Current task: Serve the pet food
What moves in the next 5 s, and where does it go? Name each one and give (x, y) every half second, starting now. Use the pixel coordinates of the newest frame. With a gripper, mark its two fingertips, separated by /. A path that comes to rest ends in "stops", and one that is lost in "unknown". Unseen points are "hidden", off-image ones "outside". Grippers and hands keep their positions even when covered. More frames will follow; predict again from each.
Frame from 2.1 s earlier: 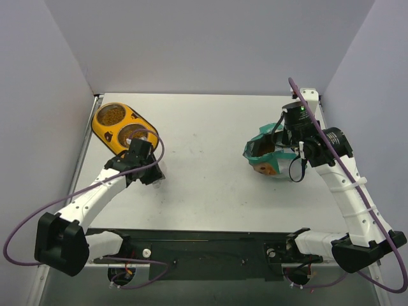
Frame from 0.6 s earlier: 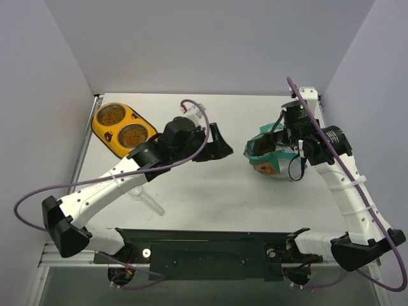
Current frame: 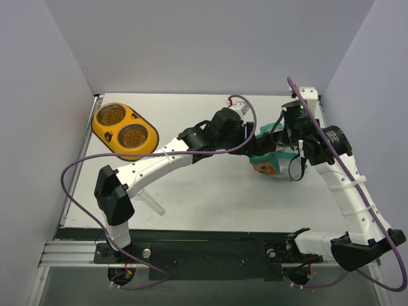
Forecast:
teal dog food bag: (273, 152) (273, 153) (263, 153) (235, 158) (219, 164) (225, 159) (229, 157) (231, 157) (234, 155) (235, 159) (237, 162)
robot's left gripper: (246, 149)/(258, 150) (253, 145)/(253, 145) (238, 144)/(238, 144) (213, 148)/(213, 148) (193, 146)/(201, 140) (180, 125)/(189, 123) (195, 123)/(202, 123) (217, 123)/(220, 126) (225, 121)/(225, 121) (215, 128)/(215, 128) (205, 123)/(213, 128)
robot's right gripper: (293, 134)/(295, 134) (271, 140)/(300, 138) (255, 159)/(281, 151) (225, 164)/(243, 152) (218, 165)/(219, 163) (239, 157)/(241, 156) (247, 152)/(249, 152) (248, 154)/(250, 154) (253, 151)/(255, 151) (261, 153)/(263, 153) (262, 159)/(264, 158)

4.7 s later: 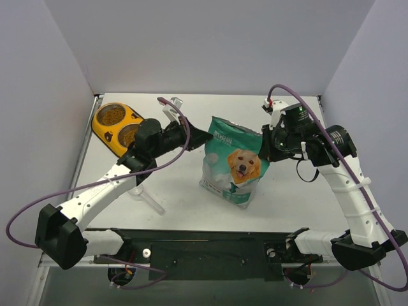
teal dog food bag: (234, 162) (240, 162) (240, 163) (239, 163) (236, 167) (232, 171) (232, 172) (231, 174) (229, 176) stops
robot's left gripper: (211, 134)/(211, 134) (207, 116)/(214, 124) (223, 117)/(225, 127) (233, 122)/(233, 126) (214, 141)/(214, 141) (214, 148)/(214, 148) (210, 145)/(214, 153) (218, 147)/(219, 150) (217, 150)/(218, 158) (215, 155)/(217, 164) (213, 153)/(215, 164)
robot's right gripper: (261, 155)/(262, 155) (263, 161)/(265, 160) (262, 162)/(264, 162) (262, 162)/(264, 162) (254, 162)/(267, 156) (227, 164)/(241, 144) (236, 151)/(236, 149) (234, 157)/(239, 148) (247, 166)/(255, 150) (231, 166)/(237, 150) (234, 164)/(234, 161)

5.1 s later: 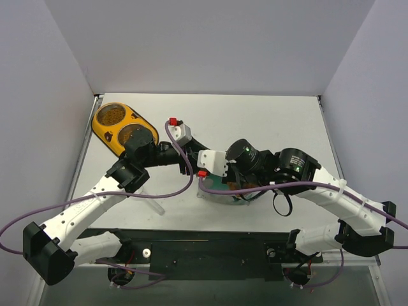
teal dog food bag: (227, 178) (229, 176) (228, 176) (223, 173) (221, 172) (220, 168) (218, 164) (216, 163) (217, 165) (219, 167) (220, 169)
robot's left gripper: (214, 153)/(216, 163) (218, 160)/(218, 160) (217, 158)/(217, 158) (208, 155)/(208, 155) (205, 155)/(205, 155) (202, 150)/(203, 153) (211, 134)/(220, 145) (211, 130)/(223, 139) (225, 132)/(231, 138) (231, 140)/(235, 144) (233, 143)/(233, 143)
robot's right gripper: (234, 164)/(234, 162) (235, 165)/(237, 158) (223, 157)/(223, 155) (246, 154)/(247, 152) (255, 159)/(259, 153) (246, 153)/(250, 149) (241, 142)/(244, 141) (234, 143)/(243, 140) (239, 146)/(253, 143) (241, 141)/(253, 141) (246, 152)/(259, 152)

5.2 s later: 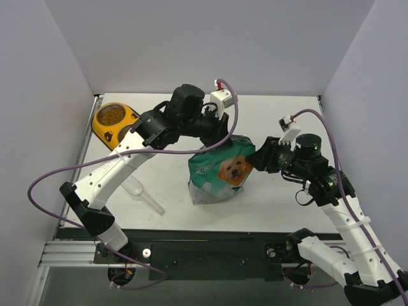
robot's left gripper: (232, 144)/(232, 144) (229, 134)/(234, 137) (236, 148)/(239, 149) (221, 139)/(226, 141) (224, 141)/(224, 141) (223, 137)/(223, 137) (224, 138)/(224, 138) (224, 138)/(224, 138) (215, 130)/(218, 130) (219, 137)/(228, 139) (219, 139)/(231, 147)
robot's right gripper: (247, 158)/(253, 158) (245, 156)/(246, 156) (247, 155)/(248, 155) (245, 148)/(246, 148) (246, 137)/(254, 138) (247, 137)/(257, 144) (230, 132)/(236, 140) (231, 134)/(235, 139) (234, 137)/(235, 138) (237, 136)/(238, 137) (236, 134)/(237, 135)

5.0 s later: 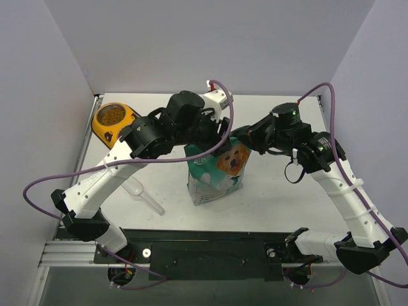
robot's left gripper: (220, 139)/(231, 147) (225, 142)/(225, 142) (220, 137)/(220, 137) (223, 141)/(223, 141) (224, 143)/(224, 143) (225, 144)/(225, 144) (222, 141)/(225, 143) (213, 141)/(220, 147) (214, 145)/(214, 145) (216, 150)/(216, 150) (204, 151)/(209, 157)
robot's right gripper: (236, 134)/(237, 135) (237, 125)/(242, 133) (243, 143)/(261, 132) (240, 148)/(248, 127) (236, 149)/(238, 128) (225, 147)/(224, 139) (228, 144)/(228, 141) (229, 144)/(229, 142) (227, 146)/(227, 144) (225, 150)/(224, 141) (226, 145)/(226, 143)

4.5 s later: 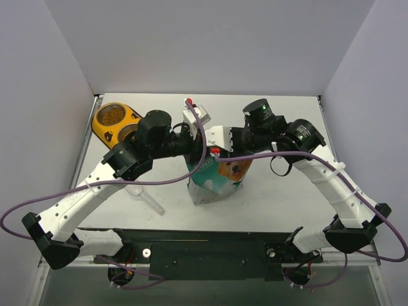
robot's left gripper: (216, 151)/(216, 151) (203, 151)/(208, 156) (203, 150)/(203, 150) (205, 149)/(205, 149) (203, 151)/(203, 151) (200, 154)/(200, 154) (202, 151)/(202, 151) (202, 150)/(202, 150) (196, 142)/(196, 142) (195, 148)/(195, 148) (196, 154)/(196, 154)
robot's right gripper: (224, 150)/(223, 143) (226, 145)/(226, 144) (224, 141)/(225, 139) (229, 139)/(230, 137) (249, 130)/(257, 121) (251, 128)/(272, 118) (234, 139)/(246, 129) (227, 128)/(229, 126) (239, 121)/(239, 122) (225, 139)/(239, 122) (221, 153)/(228, 123)

